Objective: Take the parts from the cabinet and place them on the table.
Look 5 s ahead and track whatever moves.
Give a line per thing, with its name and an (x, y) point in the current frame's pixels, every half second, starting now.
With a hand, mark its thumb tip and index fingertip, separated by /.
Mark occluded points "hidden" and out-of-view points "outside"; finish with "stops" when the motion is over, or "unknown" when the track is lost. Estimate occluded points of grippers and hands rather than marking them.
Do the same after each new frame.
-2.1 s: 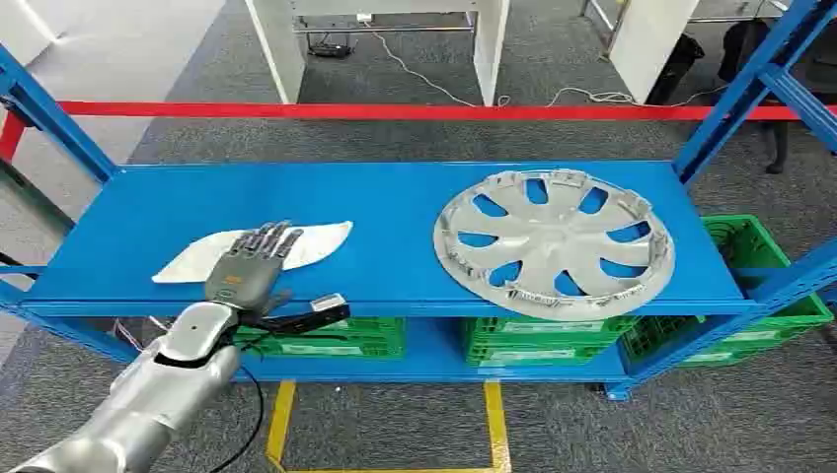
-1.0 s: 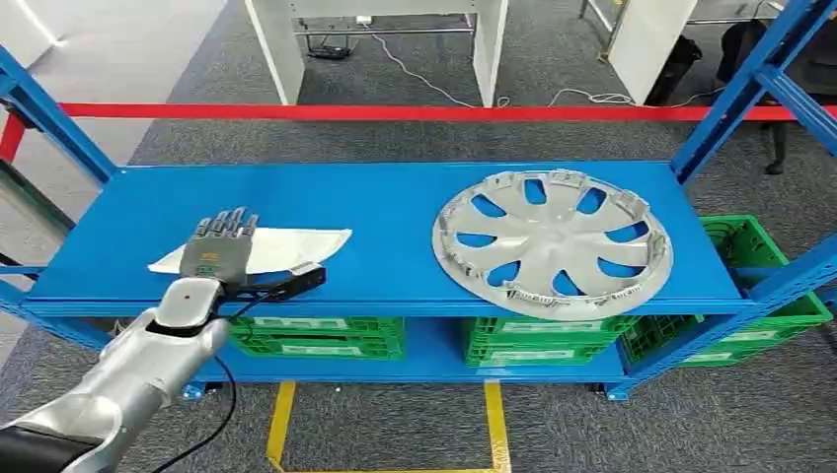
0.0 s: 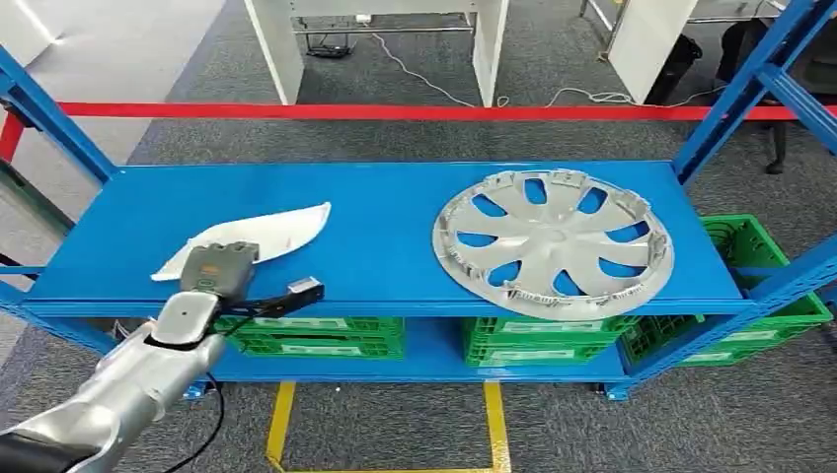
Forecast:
white mirror cover: (246, 242) (303, 248) (250, 263) (165, 297) (140, 310) (115, 323) (99, 331) (92, 337) stops
left robot hand: (250, 265)/(255, 246) (301, 281)/(296, 264) (282, 299)/(256, 284) (237, 328)/(207, 314) (214, 339)/(184, 325) (192, 351)/(161, 337) (175, 356)/(146, 344) (164, 362)/(136, 350) stops

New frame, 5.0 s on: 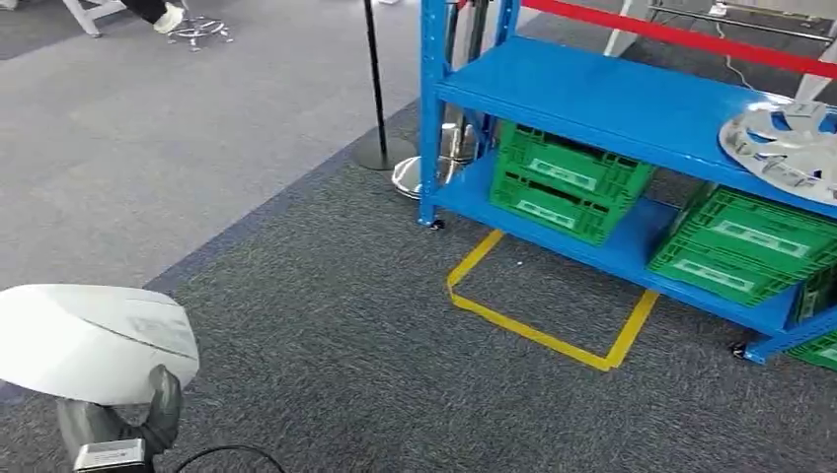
white mirror cover: (93, 342) (105, 328) (102, 328) (111, 323) (106, 327) (110, 324) (126, 318) (135, 316) (118, 329) (110, 333) (102, 335)
left robot hand: (162, 367)/(133, 355) (177, 357)/(146, 342) (174, 355)/(144, 342) (184, 351)/(154, 337) (178, 353)/(148, 341) (184, 351)/(154, 338) (203, 345)/(171, 332) (212, 345)/(180, 331) (195, 357)/(163, 344) (186, 358)/(156, 347) (178, 359)/(148, 350)

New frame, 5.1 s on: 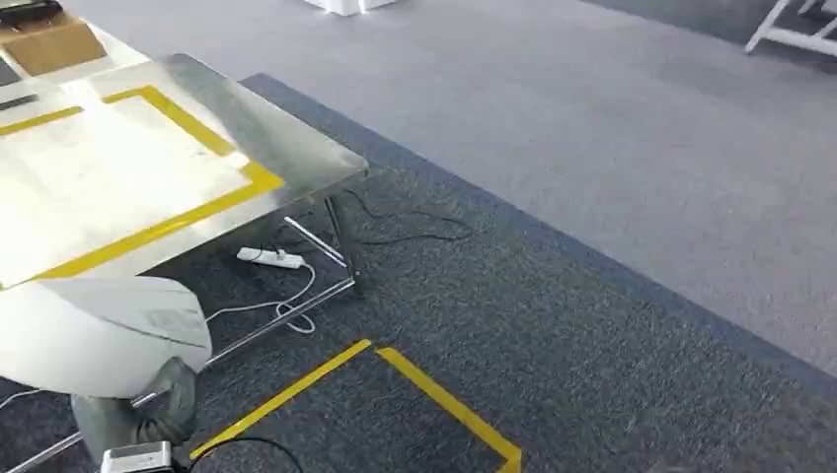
white mirror cover: (101, 336) (106, 329) (107, 327) (110, 326) (104, 328) (99, 330) (88, 330) (77, 328) (73, 327) (72, 324) (72, 320)
left robot hand: (177, 359)/(146, 350) (182, 354)/(152, 343) (184, 351)/(154, 342) (187, 349)/(157, 340) (180, 351)/(150, 342) (173, 353)/(144, 344) (161, 351)/(132, 343) (150, 349)/(121, 341) (146, 349)/(117, 340) (146, 346)/(116, 337) (146, 342)/(116, 333)

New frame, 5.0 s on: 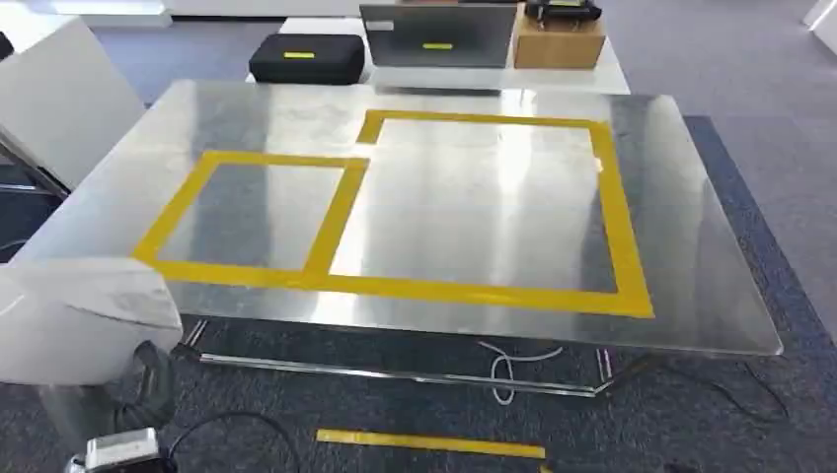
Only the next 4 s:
white mirror cover: (72, 320) (78, 314) (85, 308) (62, 304) (37, 288) (78, 255) (163, 243) (217, 249) (260, 253)
left robot hand: (146, 342)/(116, 333) (154, 340)/(120, 328) (161, 338)/(123, 324) (128, 335)/(90, 319) (78, 324)/(43, 306) (90, 294)/(67, 275) (160, 276)/(154, 254) (215, 272)/(217, 244) (259, 269)/(267, 236)
right robot hand: outside outside outside (640, 471)/(649, 463) (629, 471)/(637, 460) (618, 471)/(626, 457) (612, 471)/(620, 456) (606, 471)/(613, 455) (600, 471)/(607, 455)

